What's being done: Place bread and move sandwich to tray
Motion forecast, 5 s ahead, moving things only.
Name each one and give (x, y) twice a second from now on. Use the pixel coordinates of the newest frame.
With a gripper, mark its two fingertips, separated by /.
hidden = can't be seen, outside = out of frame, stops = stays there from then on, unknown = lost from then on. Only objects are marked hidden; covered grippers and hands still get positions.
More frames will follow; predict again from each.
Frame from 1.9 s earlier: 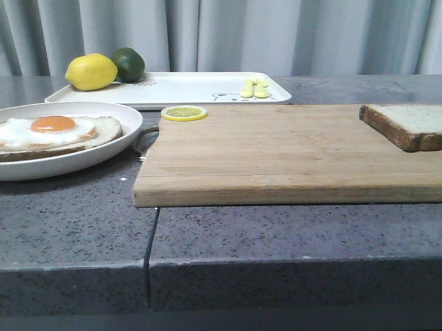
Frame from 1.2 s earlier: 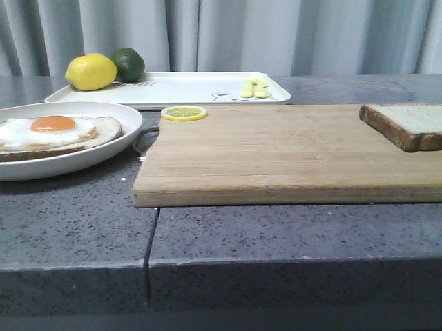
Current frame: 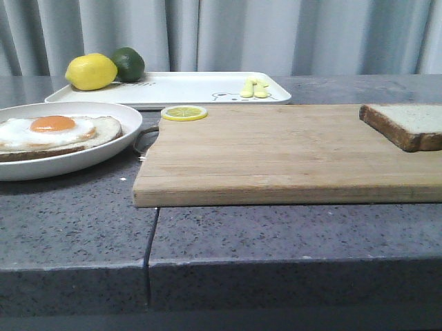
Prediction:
plain bread slice: (413, 126) (413, 126) (412, 126) (408, 116) (405, 99) (306, 12) (191, 9) (100, 34) (48, 70) (45, 84) (50, 95)
robot's right gripper: outside outside outside outside outside outside outside outside/(165, 1) (68, 37)/(79, 49) (79, 56)/(90, 66) (91, 90)/(102, 99)

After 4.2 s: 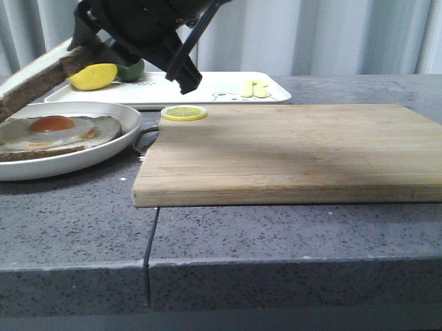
plain bread slice: (43, 79) (48, 90) (53, 101) (57, 109) stops
robot's right gripper: (73, 46)/(84, 57) (83, 74)/(93, 84) (92, 90)/(105, 101) (98, 86)/(123, 108) (155, 2)/(178, 26) outside outside outside outside outside outside

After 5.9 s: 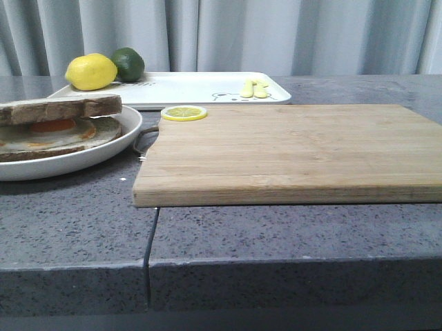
plain bread slice: (57, 110) (57, 110) (57, 110) (57, 110) (57, 110) (57, 110) (57, 110) (59, 90) (61, 71) (66, 39) (97, 12)
round white plate: (57, 142) (57, 142) (57, 142) (57, 142) (57, 142) (57, 142) (57, 142) (58, 124) (60, 106) (64, 74) (91, 43)
fried egg: (46, 133) (46, 133) (46, 133) (46, 133) (46, 133) (46, 133) (46, 133) (47, 114) (49, 95) (55, 62) (87, 33)
egg-topped bread slice: (54, 140) (54, 140) (54, 140) (54, 140) (54, 140) (54, 140) (54, 140) (56, 122) (58, 104) (63, 72) (93, 41)
robot's left gripper: outside outside outside outside outside outside outside outside outside outside outside/(1, 33)

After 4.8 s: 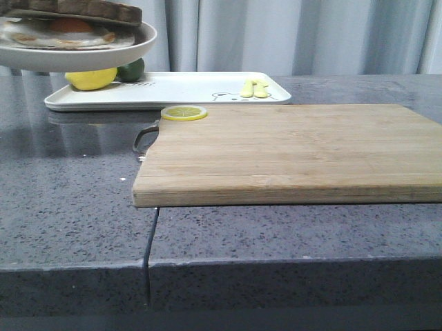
plain bread slice: (71, 11) (126, 14) (174, 33) (185, 50) (184, 59) (183, 63) (182, 64) (181, 66) stops
round white plate: (69, 46) (118, 41) (164, 56) (176, 71) (176, 79) (175, 83) stops
fried egg: (61, 33) (117, 33) (165, 50) (176, 65) (177, 73) (176, 77) (175, 79) stops
egg-topped bread slice: (68, 43) (122, 40) (169, 56) (180, 72) (179, 80) (179, 84) stops
robot's left gripper: outside (46, 31)/(47, 30) (119, 54)/(120, 54) (131, 65)/(132, 65) (134, 82)/(135, 81) (133, 86)/(133, 85) (131, 86)/(132, 86) (128, 87)/(135, 81) (123, 89)/(136, 78) (110, 56)/(122, 43) outside

